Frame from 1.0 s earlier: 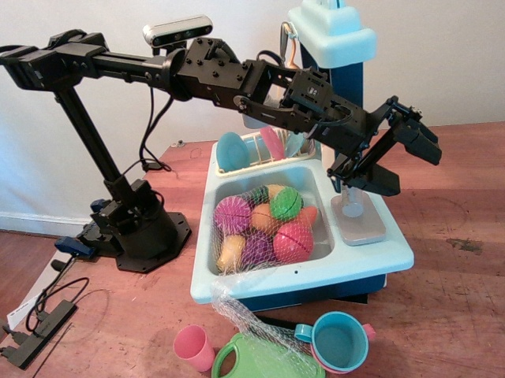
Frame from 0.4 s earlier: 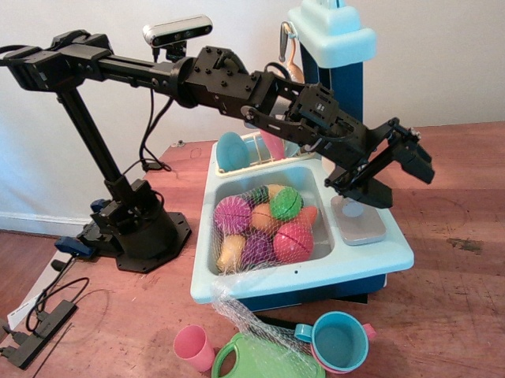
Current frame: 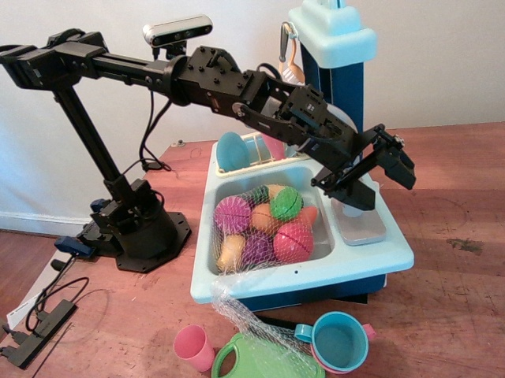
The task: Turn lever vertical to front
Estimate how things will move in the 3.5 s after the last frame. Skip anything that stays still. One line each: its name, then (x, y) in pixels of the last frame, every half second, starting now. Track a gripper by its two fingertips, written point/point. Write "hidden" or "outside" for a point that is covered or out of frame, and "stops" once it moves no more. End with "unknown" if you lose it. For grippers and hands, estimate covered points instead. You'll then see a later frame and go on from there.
robot gripper: (373, 204)/(413, 183) (342, 208)/(377, 190) (311, 213)/(341, 196) (276, 215)/(301, 199) (225, 210)/(244, 192) (205, 208)/(222, 189) stops

